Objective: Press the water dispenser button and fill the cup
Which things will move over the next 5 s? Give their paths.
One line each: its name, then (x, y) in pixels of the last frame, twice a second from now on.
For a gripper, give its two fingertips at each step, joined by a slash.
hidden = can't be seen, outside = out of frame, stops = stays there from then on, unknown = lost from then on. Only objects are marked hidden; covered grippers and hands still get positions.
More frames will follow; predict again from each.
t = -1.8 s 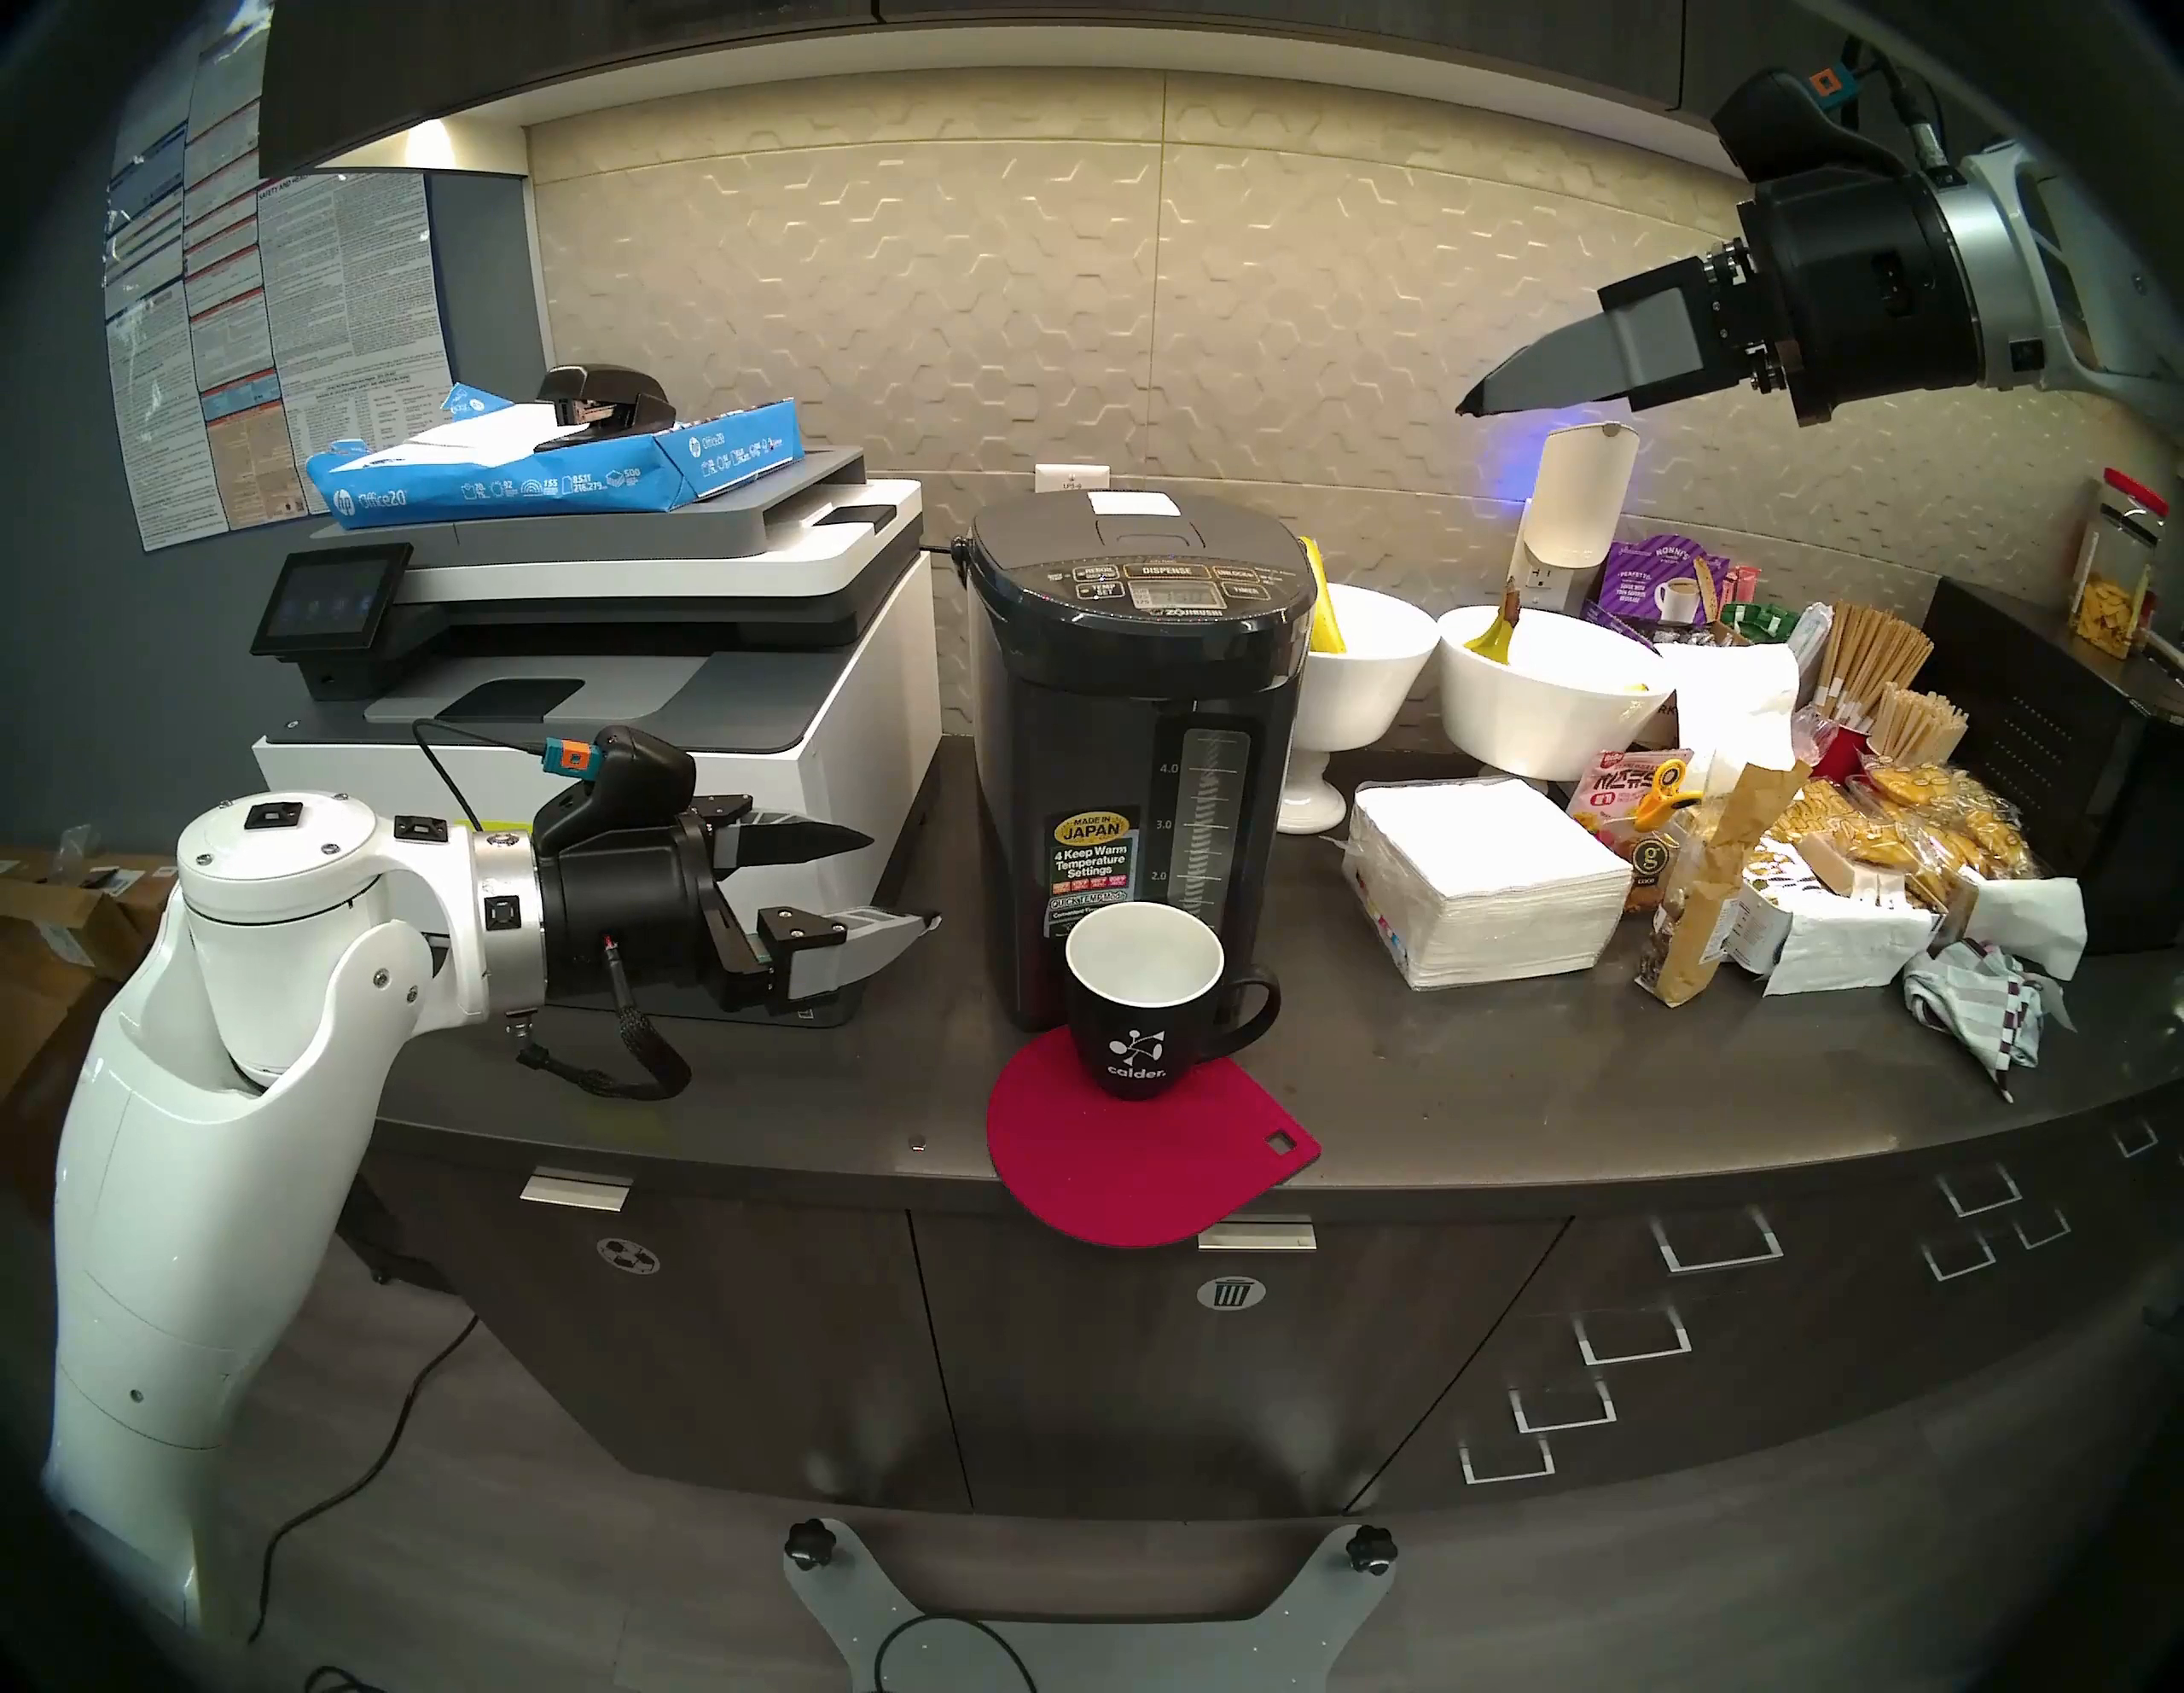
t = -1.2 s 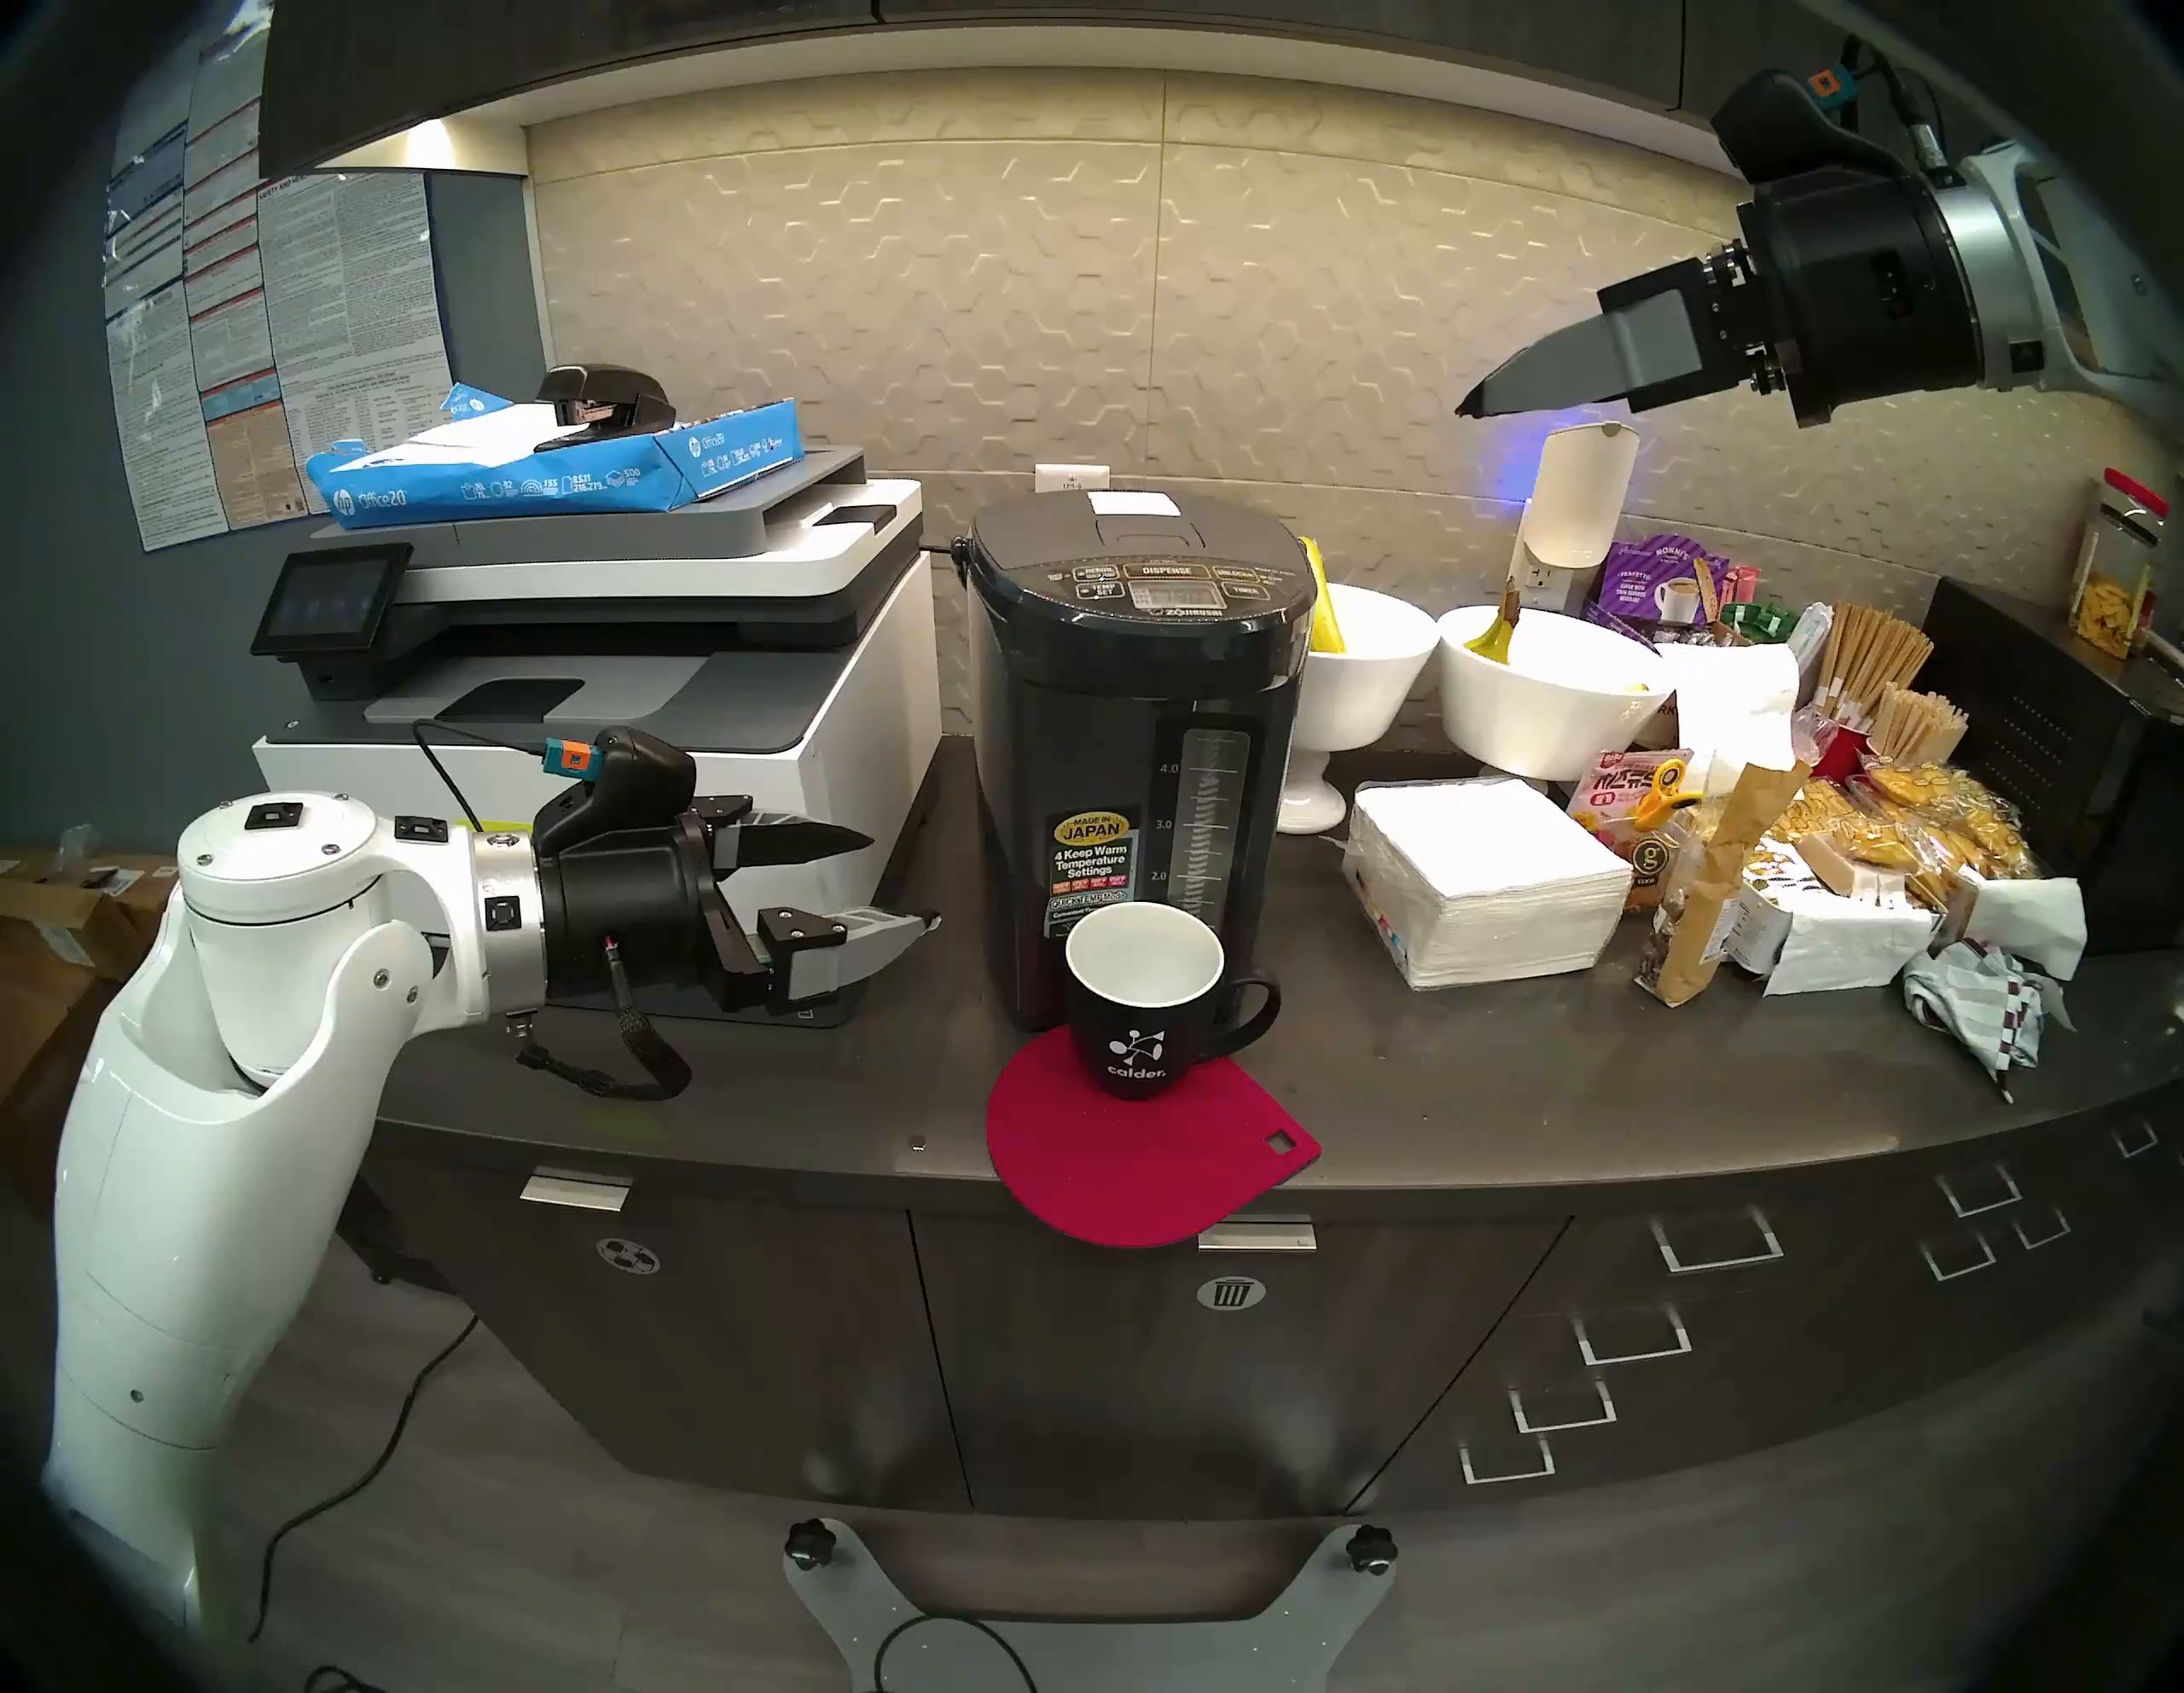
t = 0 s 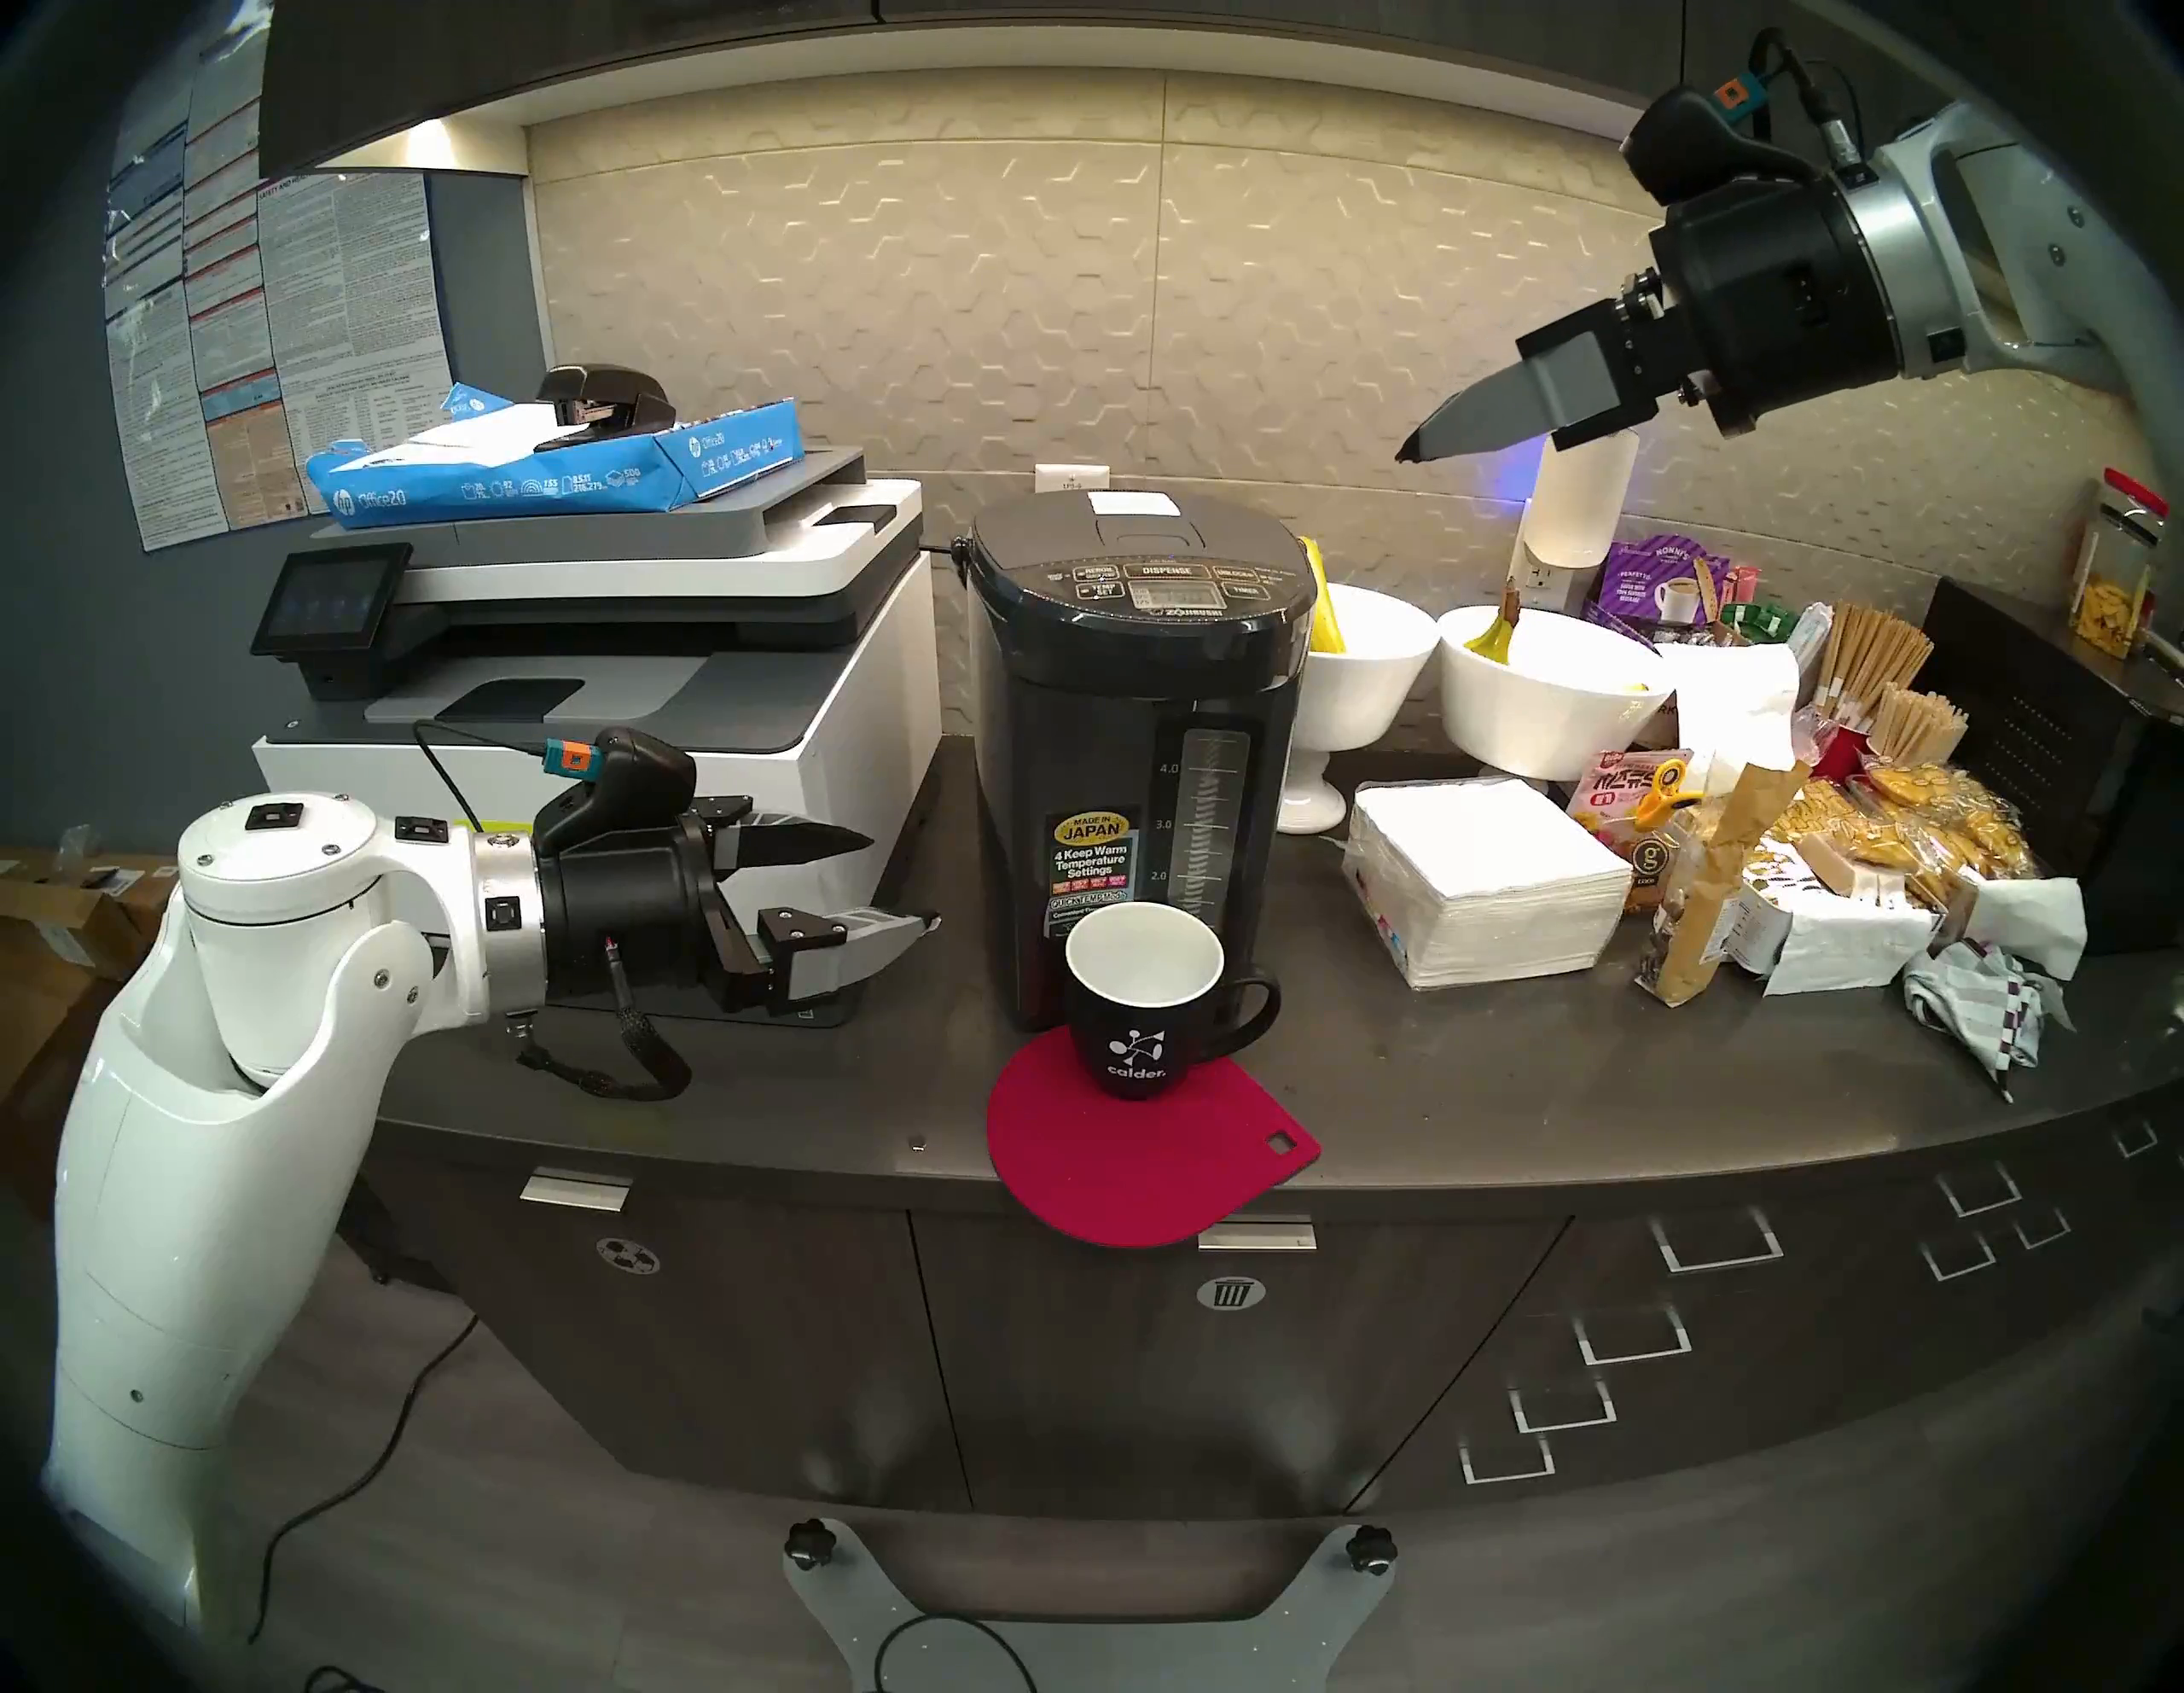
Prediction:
robot's right gripper: (1475, 435)/(1419, 466) (1429, 449)/(1427, 450) (1406, 449)/(1404, 450) (1353, 465)/(1351, 466) (1338, 497)/(1335, 498) (1321, 517)/(1318, 519) (1298, 532)/(1296, 534) (1279, 544)/(1276, 545) (1264, 562)/(1262, 563) (1259, 574)/(1257, 576) (1240, 574)/(1238, 575)

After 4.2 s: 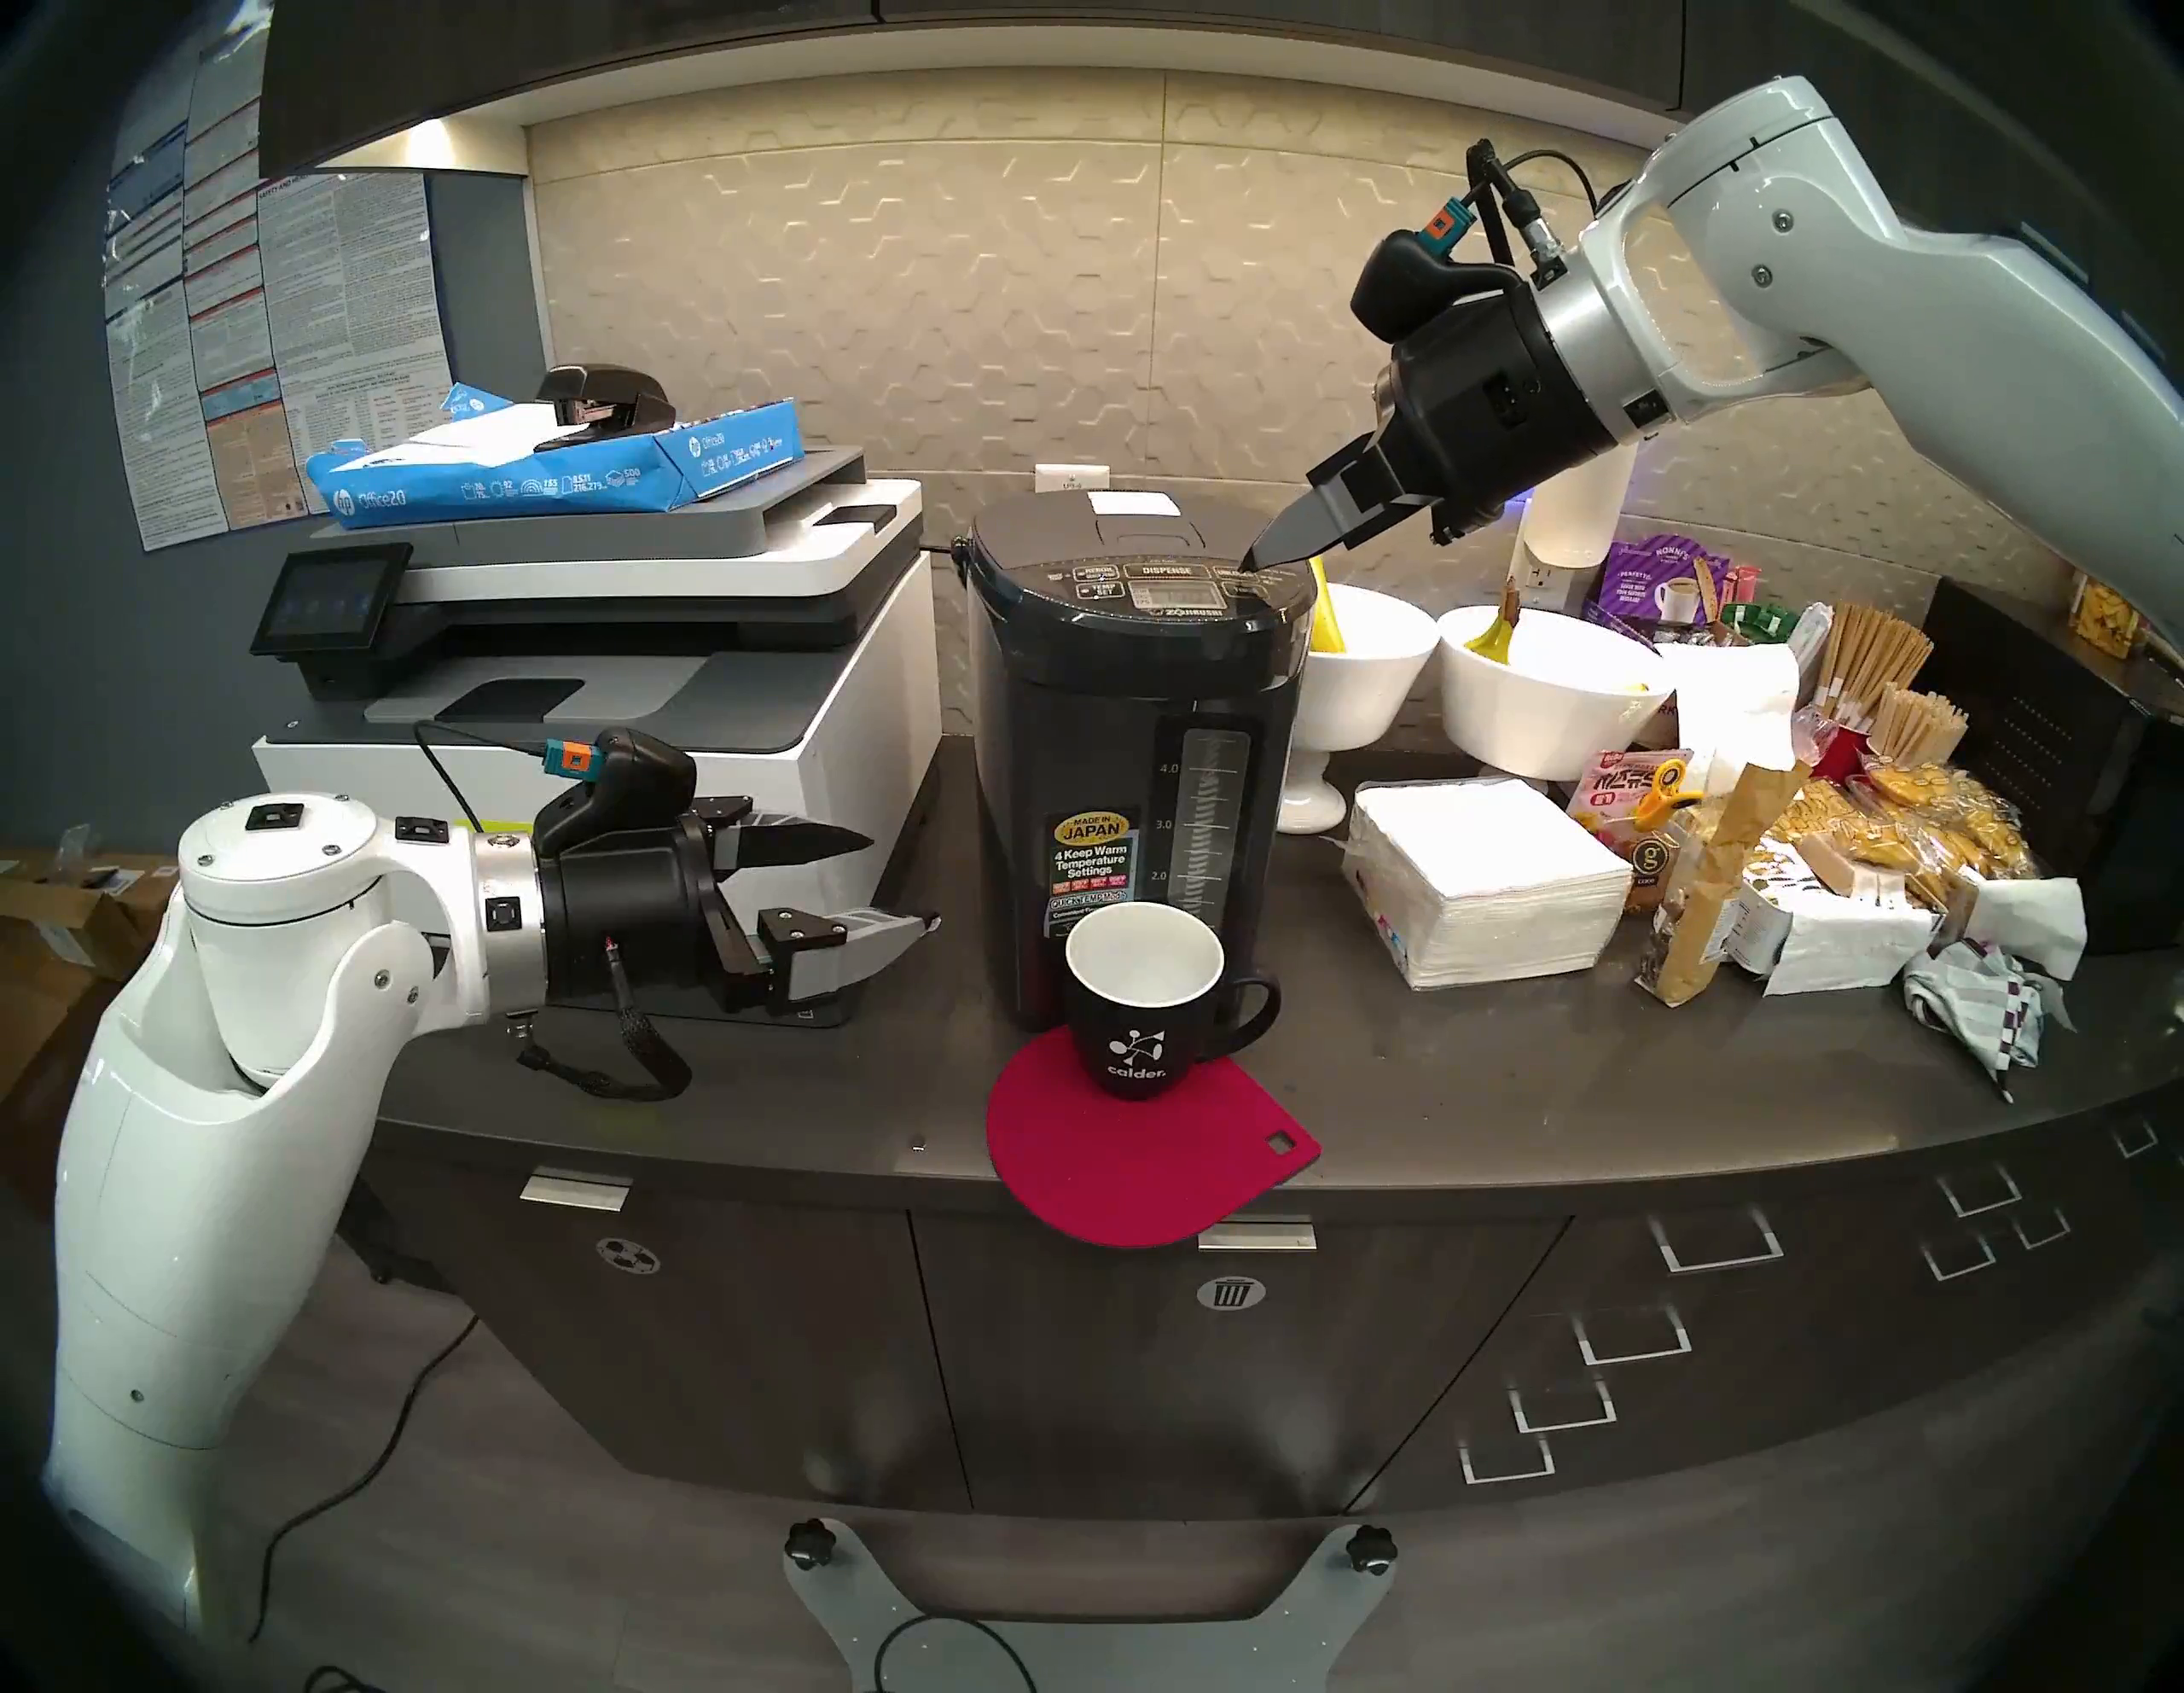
robot's right gripper: (1262, 571)/(1260, 572) (1252, 573)/(1249, 575) (1239, 574)/(1237, 576) (1251, 587)/(1248, 589) (1258, 593)/(1256, 595) (1249, 571)/(1246, 573) (1217, 563)/(1214, 565) (1205, 570)/(1202, 571) (1199, 561)/(1196, 562) (1191, 576)/(1189, 577) (1193, 583)/(1190, 585)

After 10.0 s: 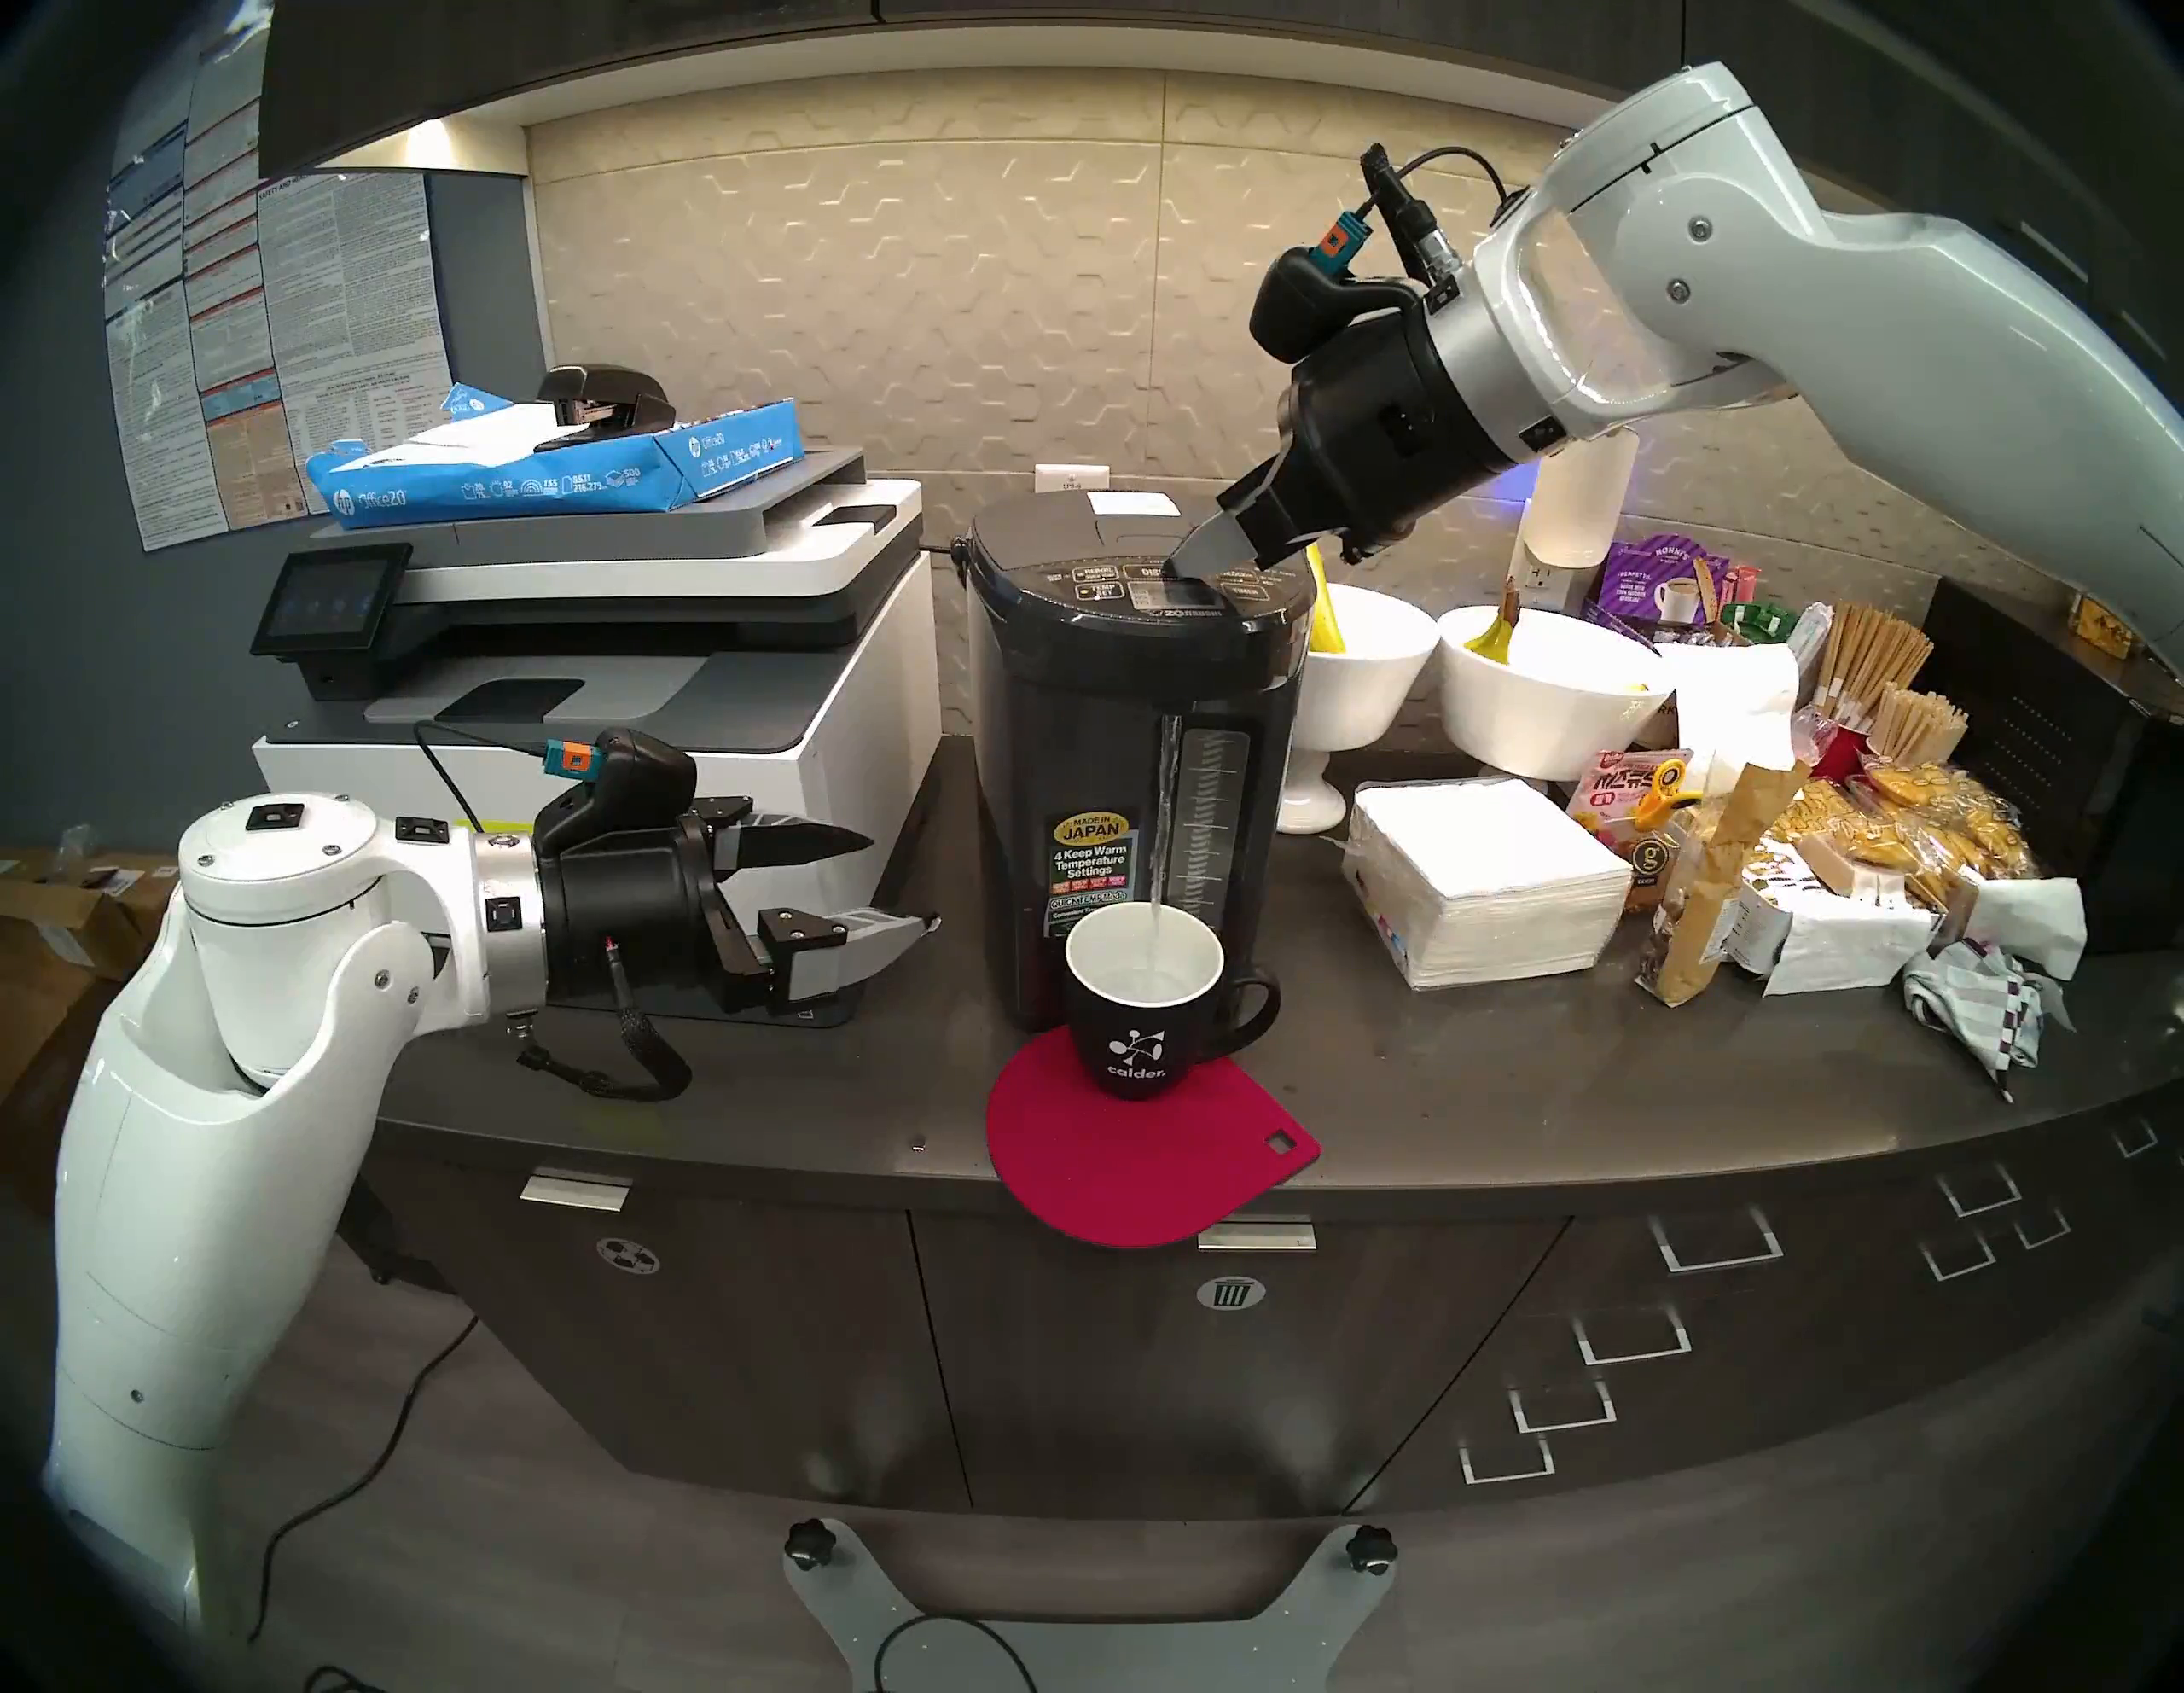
robot's right gripper: (1188, 587)/(1185, 589) (1186, 583)/(1183, 586) (1184, 575)/(1181, 577) (1208, 534)/(1205, 536) (1275, 434)/(1272, 435) (1383, 351)/(1381, 352) (1470, 349)/(1467, 349) (1527, 371)/(1525, 371) (1618, 355)/(1617, 355) (1630, 361)/(1628, 361) (1642, 321)/(1641, 321)

